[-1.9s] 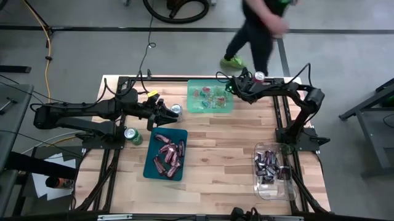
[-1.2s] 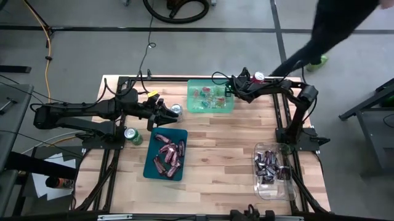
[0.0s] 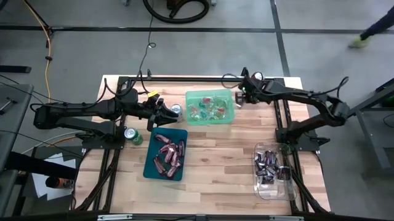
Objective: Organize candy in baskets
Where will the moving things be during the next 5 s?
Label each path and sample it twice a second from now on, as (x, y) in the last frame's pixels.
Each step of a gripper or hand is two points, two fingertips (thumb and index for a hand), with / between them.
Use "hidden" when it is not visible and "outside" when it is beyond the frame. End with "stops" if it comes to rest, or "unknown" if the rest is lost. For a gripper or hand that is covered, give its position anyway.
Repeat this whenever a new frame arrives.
dark wrapped candy: (239, 103) (245, 103) (260, 104) hidden (269, 89) stops
robot's left gripper: (178, 117)/(177, 121) (178, 117)/(177, 121) (178, 116)/(177, 120) (177, 110)/(177, 114) (177, 106)/(177, 110) (177, 106)/(178, 109) (177, 105)/(178, 109) (175, 103)/(173, 107) (159, 107)/(154, 113) (158, 95)/(156, 100) (164, 77)/(167, 80)
robot's right gripper: (248, 99)/(248, 99) (240, 97)/(246, 99) (244, 102)/(245, 102) (247, 116)/(247, 116) (275, 162)/(275, 162) (277, 167)/(279, 164) (271, 163)/(273, 161) (240, 137)/(241, 137) (226, 105)/(229, 106) (256, 61)/(259, 60) (272, 57)/(275, 58)

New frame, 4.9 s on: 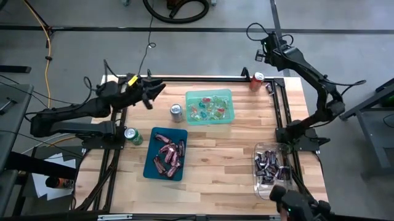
red soda can: (257, 82) (257, 82) (257, 82) (257, 82) (257, 82) (257, 82) (256, 82) (252, 83) (242, 90) stops
robot's left gripper: (163, 80)/(165, 84) (168, 72)/(171, 74) stops
robot's right gripper: (271, 59)/(274, 59) (272, 62)/(274, 65) (283, 76)/(285, 78) (276, 89)/(278, 91) (272, 89)/(272, 92) (265, 84)/(265, 84) (267, 86)/(267, 86) (272, 86)/(272, 86) (267, 87)/(267, 87) stops

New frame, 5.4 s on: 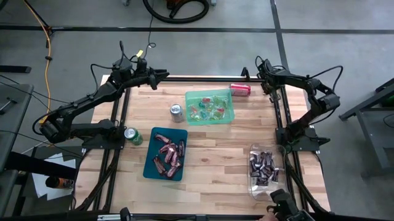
clear candy basket: (268, 172) (267, 170) (265, 169) (259, 172) (255, 167) (255, 165) (256, 165) (257, 165) (255, 160) (254, 155) (254, 155)
dark wrapped candy: hidden hidden (268, 97) (269, 97) (267, 95) hidden hidden hidden hidden (266, 89) (266, 91)
hand on the right: (260, 219)/(272, 211) (253, 216)/(265, 207) (250, 214)/(263, 205) (252, 216)/(267, 208) (251, 209)/(265, 202) outside outside outside outside (247, 216)/(261, 205) (248, 215)/(261, 205)
robot's right gripper: (266, 90)/(266, 90) (270, 88)/(270, 88) (271, 86)/(271, 86) (265, 89)/(265, 89) (267, 84)/(267, 84) (267, 79)/(267, 79) (263, 93)/(263, 93) (268, 87)/(268, 87) (266, 89)/(266, 89) (270, 79)/(270, 79) (272, 88)/(272, 88)

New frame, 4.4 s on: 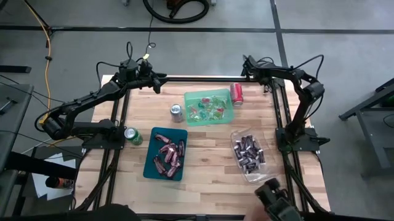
dark wrapped candy: (266, 89) (266, 91) (265, 91) (263, 89) (260, 88) hidden hidden hidden hidden hidden (252, 143)
hand on the right: (246, 216)/(260, 204) (248, 215)/(261, 205) (249, 215)/(261, 205) (249, 215)/(261, 205) (249, 215)/(260, 206) (251, 216)/(261, 208) (253, 217)/(261, 210) (255, 219)/(262, 212) outside outside outside
robot's left gripper: (167, 75)/(170, 78) (167, 75)/(170, 78) (166, 76)/(169, 79) (166, 77)/(169, 80) (166, 77)/(169, 80) (166, 76)/(169, 79) (166, 76)/(169, 79) (166, 76)/(169, 79) (169, 73)/(171, 75) (178, 82)/(179, 83) (183, 86)/(183, 87)
robot's right gripper: (267, 79)/(267, 79) (273, 90)/(273, 90) (265, 92)/(265, 92) (263, 81)/(263, 81) (260, 81)/(260, 81) (261, 81)/(261, 81) (259, 84)/(263, 86) (261, 87)/(262, 88) (251, 85)/(251, 85) (246, 124)/(246, 124) (254, 136)/(258, 132)

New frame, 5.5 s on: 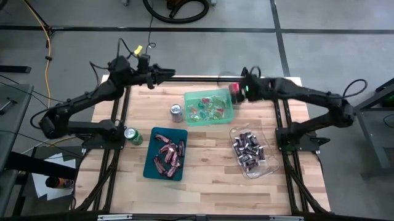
red soda can: (235, 94) (235, 94) (236, 94) (236, 95) (235, 95) (238, 94) (237, 92) (235, 90) (233, 85) (222, 87) (213, 88)
robot's left gripper: (175, 71)/(175, 74) (169, 69)/(168, 70) (169, 65)/(169, 66) (169, 63)/(169, 64) (169, 63)/(169, 64) (169, 63)/(169, 64) (169, 63)/(169, 64) (169, 62)/(169, 63) (174, 69)/(175, 72) (193, 83)/(194, 93) (192, 77)/(196, 91)
robot's right gripper: (236, 98)/(245, 96) (231, 83)/(240, 84) (229, 88)/(238, 85) (232, 91)/(245, 87) (229, 89)/(242, 88) (233, 99)/(246, 96) (236, 100)/(248, 97) (237, 99)/(245, 95) (237, 92)/(244, 86) (221, 102)/(226, 93) (215, 99)/(220, 90)

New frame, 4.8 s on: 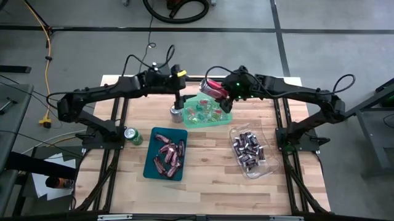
red soda can: (214, 89) (211, 88) (211, 91) (209, 95) (208, 96) (201, 89) (193, 82) (188, 78) (192, 82) (200, 80) (237, 78)
robot's left gripper: (194, 80)/(196, 94) (196, 79)/(198, 94) (200, 78)/(203, 93) (206, 88)/(204, 103) (207, 90)/(206, 103) (186, 75)/(189, 87) (178, 71)/(177, 79) (186, 72)/(184, 80) (189, 75)/(187, 83) (187, 71)/(186, 81) (156, 53)/(162, 61)
robot's right gripper: (217, 99)/(222, 91) (213, 98)/(218, 89) (213, 102)/(218, 93) (212, 106)/(215, 96) (212, 106)/(215, 95) (219, 91)/(224, 77) (201, 81)/(203, 71) (200, 84)/(200, 76) (198, 87)/(198, 79) (199, 86)/(199, 79) (241, 82)/(249, 76)

